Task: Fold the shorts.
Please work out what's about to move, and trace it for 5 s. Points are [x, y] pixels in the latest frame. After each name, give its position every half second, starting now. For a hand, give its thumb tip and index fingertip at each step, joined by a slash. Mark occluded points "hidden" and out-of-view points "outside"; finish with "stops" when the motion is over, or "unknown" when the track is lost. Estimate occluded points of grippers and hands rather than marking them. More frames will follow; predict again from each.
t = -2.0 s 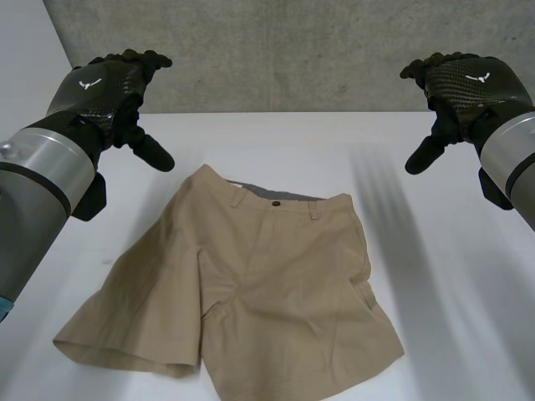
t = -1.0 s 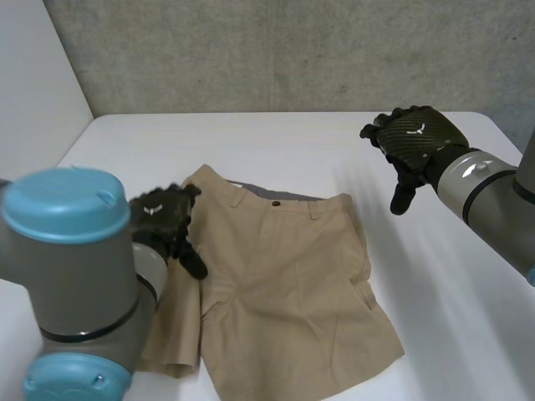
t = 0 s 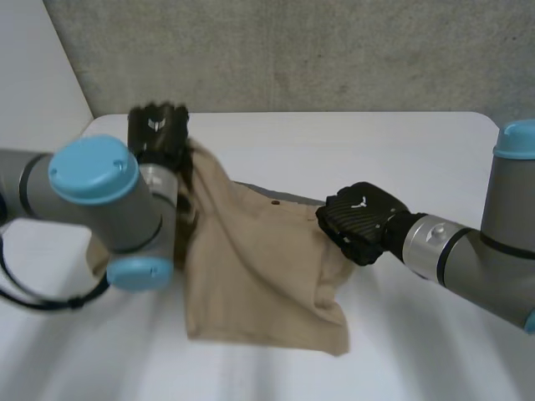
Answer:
khaki shorts: [232, 255] [235, 226] [235, 226] [236, 227] [239, 230] [241, 230] [240, 227] [239, 224] [273, 204] [269, 214] [249, 84]
left robot hand: [189, 159]/[183, 109] [184, 150]/[186, 82] [221, 261]/[222, 174] [265, 301]/[254, 220] [281, 303]/[270, 248] [264, 277]/[256, 247] [251, 263]/[245, 239] [239, 253]/[235, 231] [193, 191]/[199, 168] [181, 227]/[201, 197] outside
right robot hand: [351, 255]/[321, 219] [324, 247]/[304, 199] [368, 246]/[348, 190] [361, 239]/[331, 192] [358, 226]/[327, 193] [359, 226]/[329, 196] [358, 222]/[328, 192] [357, 209]/[331, 182] [417, 144]/[393, 117] [412, 219]/[374, 185] outside

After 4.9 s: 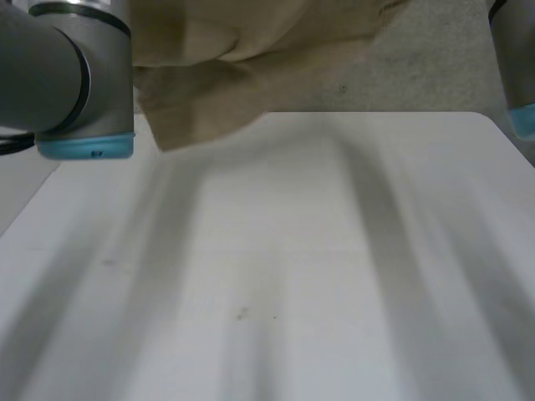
khaki shorts: [244, 48] [265, 195] [269, 222] [269, 222] [268, 219] [268, 217] [279, 267] [299, 269] [305, 241] [301, 232] [301, 232]
left robot hand: outside [178, 214]/[198, 152] [174, 303]/[199, 223] [151, 329]/[156, 274] [144, 313]/[152, 268] [137, 297]/[148, 262] [148, 355]/[163, 321] [202, 277]/[214, 246] [237, 184]/[249, 146] [237, 152]/[254, 99] [205, 209]/[215, 145]
right robot hand: outside [396, 209]/[375, 175] [394, 271]/[373, 238] [399, 272]/[382, 238] [403, 272]/[383, 238] [407, 273]/[385, 238] [422, 342]/[396, 312] [421, 296]/[395, 267] [415, 211]/[393, 171] [419, 171]/[405, 107] [413, 268]/[399, 207]

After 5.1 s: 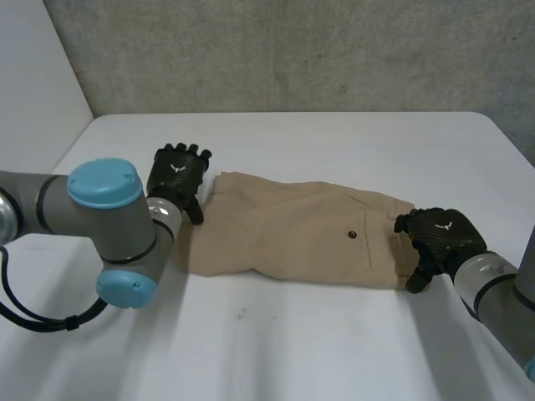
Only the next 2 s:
khaki shorts: [301, 232] [299, 230] [339, 244] [306, 248] [273, 252]
left robot hand: [198, 221]/[207, 154] [186, 216]/[195, 155] [149, 198]/[158, 125] [171, 190]/[179, 108] [193, 181]/[200, 90]
right robot hand: [412, 287]/[398, 227] [419, 276]/[407, 246] [489, 246]/[466, 213] [398, 232]/[371, 174] [307, 218]/[275, 135]

